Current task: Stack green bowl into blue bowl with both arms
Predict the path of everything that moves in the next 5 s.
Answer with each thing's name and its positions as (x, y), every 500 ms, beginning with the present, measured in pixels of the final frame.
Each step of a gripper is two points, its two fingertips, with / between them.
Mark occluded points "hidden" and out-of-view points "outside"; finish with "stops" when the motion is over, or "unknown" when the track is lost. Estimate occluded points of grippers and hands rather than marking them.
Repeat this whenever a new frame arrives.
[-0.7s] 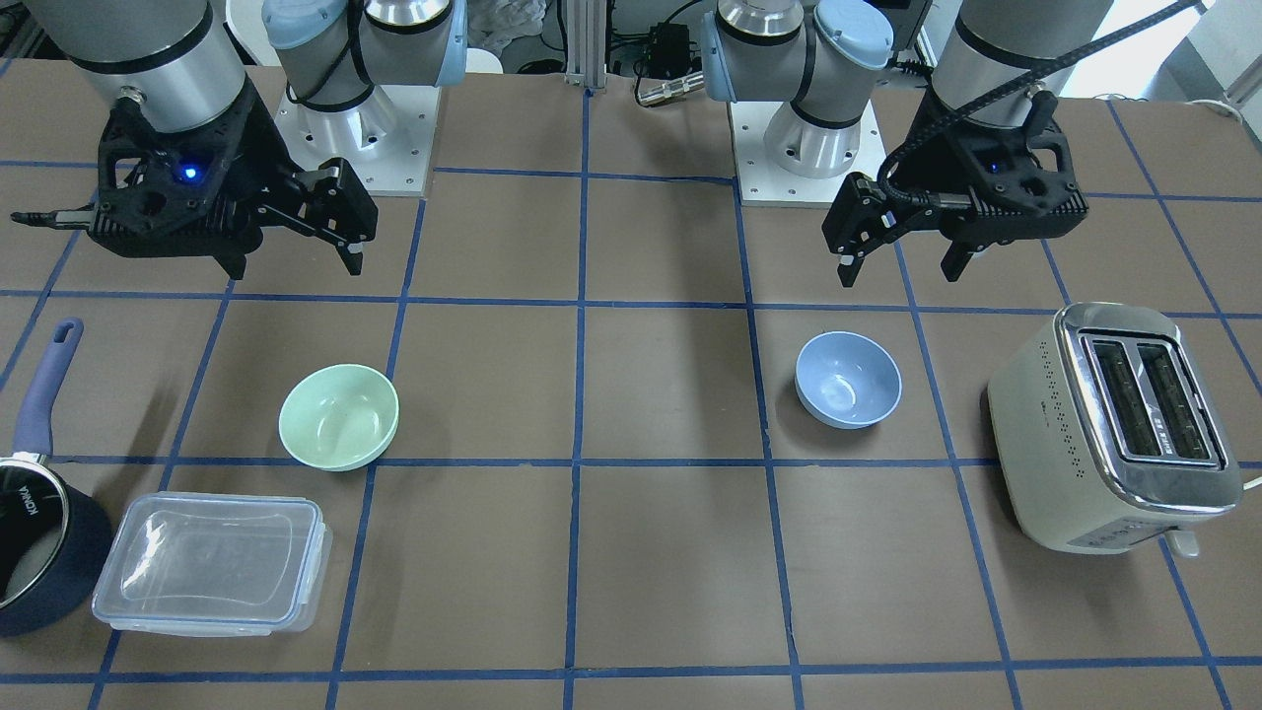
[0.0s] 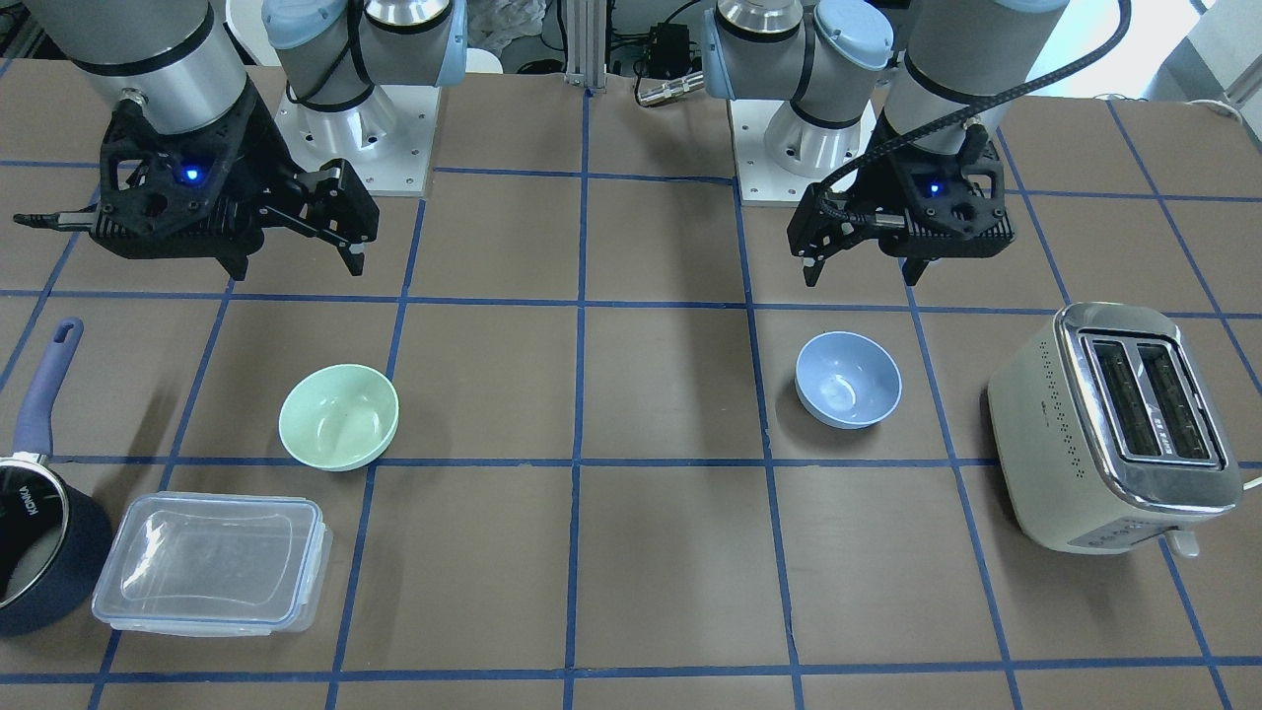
blue bowl: (848, 379) (848, 379) (848, 379) (855, 382) (831, 389) (730, 396) (669, 402) (612, 408) (588, 412) stops
green bowl: (337, 416) (337, 416) (337, 416) (337, 416) (337, 416) (337, 416) (337, 416) (337, 416) (344, 418) (353, 420) (428, 413)
robot's left gripper: (903, 280)/(812, 282) (861, 308)/(787, 307) (856, 353)/(790, 354) (843, 382)/(797, 382) (806, 394)/(801, 394) (689, 398)/(685, 398) (567, 402)/(564, 402) (546, 405)/(542, 405) (589, 424)/(545, 425) (784, 387)/(698, 379) (879, 299)/(787, 289)
robot's right gripper: (355, 267)/(249, 271) (355, 267)/(250, 271) (354, 272)/(250, 276) (352, 278)/(249, 282) (324, 299)/(224, 300) (309, 367)/(227, 360) (339, 399)/(269, 393) (341, 408)/(280, 403) (320, 410)/(304, 409) (309, 418)/(305, 418) (374, 428)/(371, 427)

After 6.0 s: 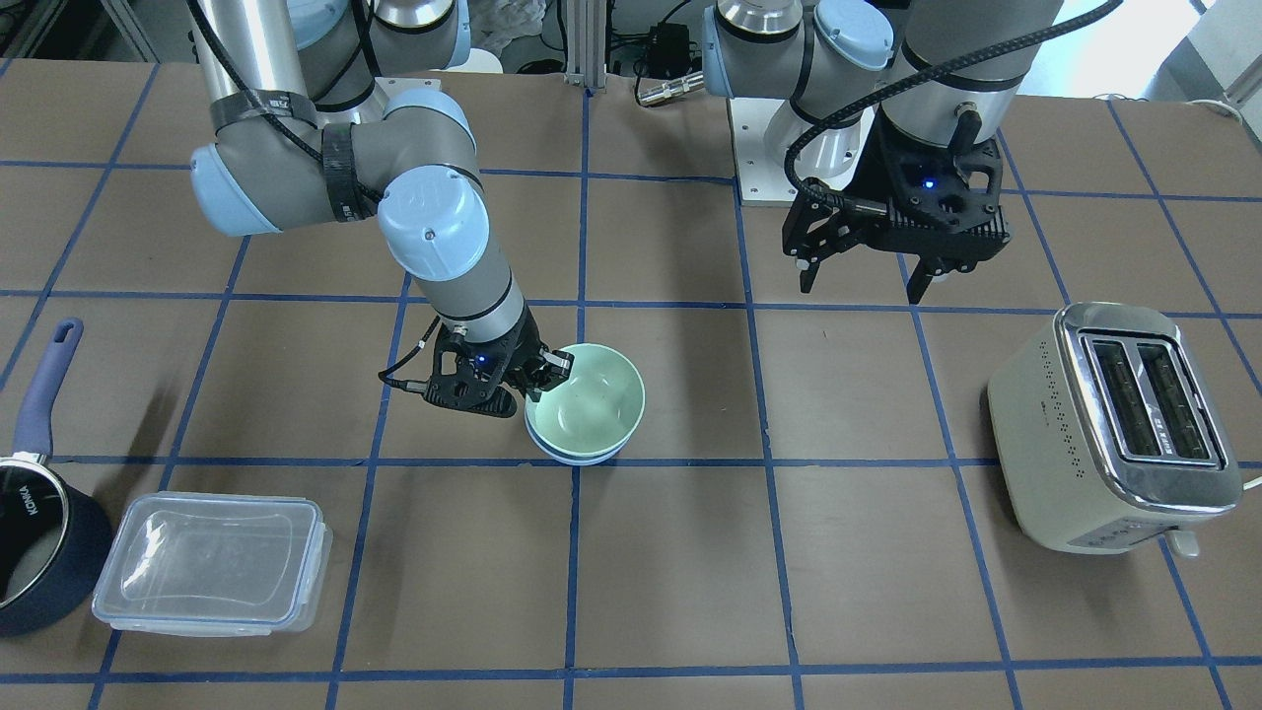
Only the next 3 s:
robot's left gripper: (907, 298)/(809, 288) (906, 297)/(808, 288) (903, 298)/(805, 290) (902, 287)/(805, 279) (908, 262)/(807, 254) (917, 245)/(814, 237) (971, 272)/(868, 273)
robot's right gripper: (536, 392)/(533, 392) (541, 395)/(519, 392) (511, 380)/(434, 367) (416, 292)/(314, 280) (372, 233)/(261, 228) (371, 219)/(264, 216) (371, 229)/(264, 226)

